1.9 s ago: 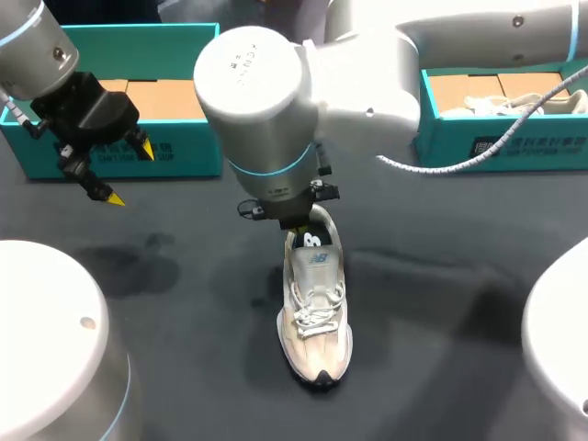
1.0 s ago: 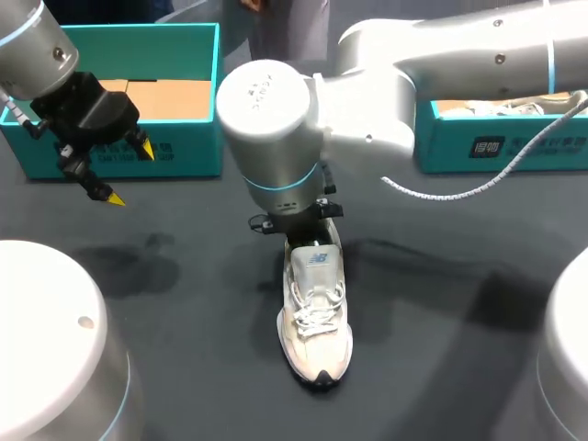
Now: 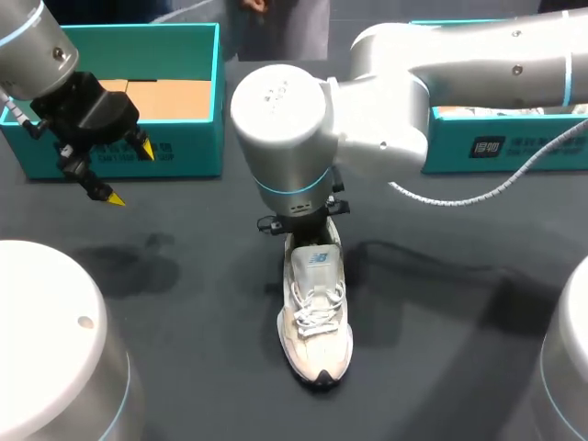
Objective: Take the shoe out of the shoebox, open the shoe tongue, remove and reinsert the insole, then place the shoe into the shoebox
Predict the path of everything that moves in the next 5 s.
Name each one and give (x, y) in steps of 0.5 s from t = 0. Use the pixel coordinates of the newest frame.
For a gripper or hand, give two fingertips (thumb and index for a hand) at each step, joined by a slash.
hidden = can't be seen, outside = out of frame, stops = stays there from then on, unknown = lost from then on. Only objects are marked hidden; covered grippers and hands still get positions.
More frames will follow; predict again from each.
bystander's hand: (266, 10)/(260, 13) (292, 8)/(285, 11) (304, 8)/(296, 11) (300, 8)/(293, 10) (299, 5)/(292, 7) (312, 5)/(306, 7) (327, 6)/(321, 8) (329, 7)/(322, 9) stops
robot's right gripper: (308, 241)/(308, 241) (310, 253)/(310, 253) (315, 261)/(315, 261) (312, 258)/(328, 255) (304, 263)/(333, 257) (291, 267)/(340, 256) (289, 271)/(339, 259) (290, 273)/(341, 262) (288, 275)/(341, 264) (290, 289)/(346, 279) (304, 296)/(332, 293)

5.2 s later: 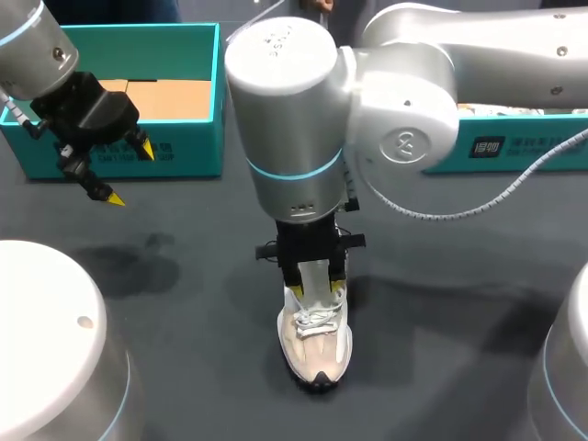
bystander's hand: (333, 9)/(325, 13) (334, 10)/(327, 13) (333, 9)/(325, 12) (335, 5)/(326, 9) (346, 10)/(343, 17) (339, 16)/(347, 25) outside outside outside outside (351, 7)/(355, 17)
robot's right gripper: (302, 291)/(328, 288) (300, 277)/(317, 275) (311, 271)/(322, 270) (311, 268)/(324, 266) (309, 270)/(322, 268) (309, 252)/(334, 237) (302, 242)/(330, 197) (308, 239)/(330, 192) (305, 226)/(308, 176) (305, 225)/(305, 179) (317, 231)/(316, 187)

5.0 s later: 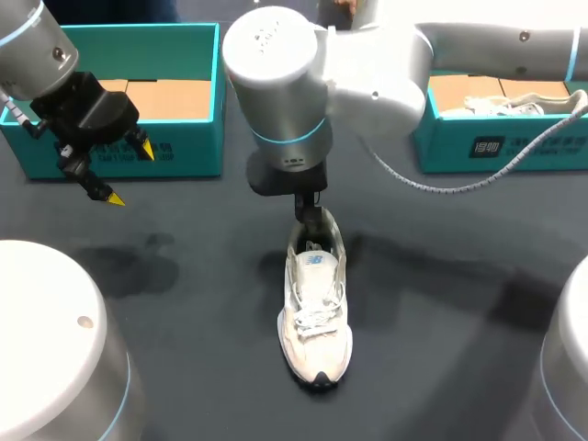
white sneaker: (314, 300) (314, 299) (312, 298) (310, 296) (310, 293) (329, 257) (349, 223) (369, 193) (406, 138) (430, 111) (458, 87)
bystander's hand: (349, 6)/(354, 16) (363, 18)/(369, 32) (364, 19)/(370, 34) (364, 21)/(370, 36) (378, 19)/(374, 33) outside outside outside (347, 26)/(348, 40) (349, 20)/(351, 37) outside
robot's right gripper: (317, 231)/(315, 187) (318, 234)/(318, 194) (314, 241)/(315, 209) (313, 235)/(314, 221) (317, 226)/(318, 218) (333, 186)/(333, 178) (349, 152)/(349, 143) (370, 124)/(369, 116) (401, 66)/(400, 57) (409, 62)/(407, 53) (451, 19)/(449, 11)

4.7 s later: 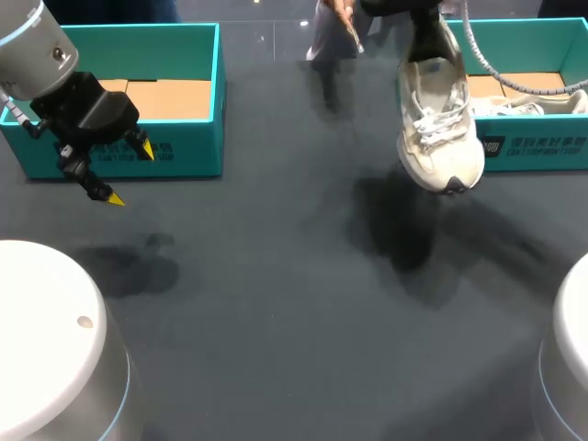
white sneaker: (439, 104) (474, 73) (509, 42) (551, 16) (571, 7) (562, 14) (556, 21) (545, 21) (534, 20) (528, 26) (524, 36)
bystander's hand: (351, 16)/(354, 34) outside outside outside outside (399, 18)/(384, 30) stops
robot's right gripper: (428, 44)/(427, 36) (476, 6)/outside outside outside outside outside outside outside outside outside outside

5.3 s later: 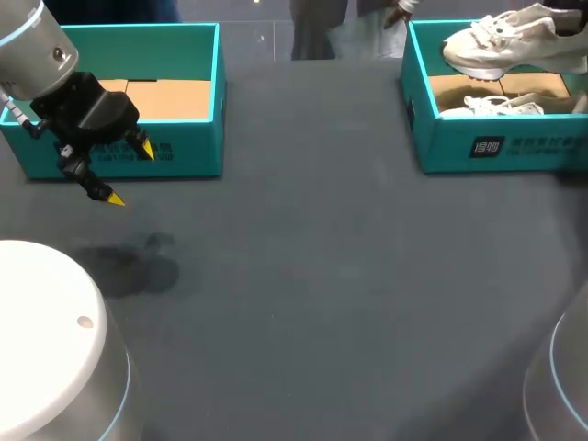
white sneaker: (522, 42) (516, 50) (512, 60) (508, 67) (504, 74) (503, 78) stops
bystander's hand: (399, 18)/(383, 28) (399, 18)/(383, 29) (399, 18)/(383, 29) (400, 19)/(385, 29) (401, 19)/(386, 30) (401, 19)/(386, 30) (402, 19)/(386, 30) (402, 19)/(387, 29) (403, 21)/(389, 31) (407, 26)/(395, 36) (383, 32)/(364, 35)
robot's left gripper: (146, 162)/(122, 203) (146, 162)/(122, 203) (146, 162)/(122, 203) (146, 162)/(122, 203) (146, 162)/(122, 203) (146, 162)/(122, 203) (146, 162)/(122, 203) (146, 162)/(122, 203) (146, 162)/(122, 203) (134, 137)/(123, 177) (97, 125)/(111, 159)
robot's right gripper: outside (584, 47)/outside (576, 57)/(585, 55) (569, 65)/(578, 64) (564, 75)/(572, 74) (561, 81)/(569, 80) (552, 78)/(572, 75) (548, 61)/(583, 57) (544, 45)/(586, 40) (535, 52)/(581, 48) (537, 81)/(586, 80)

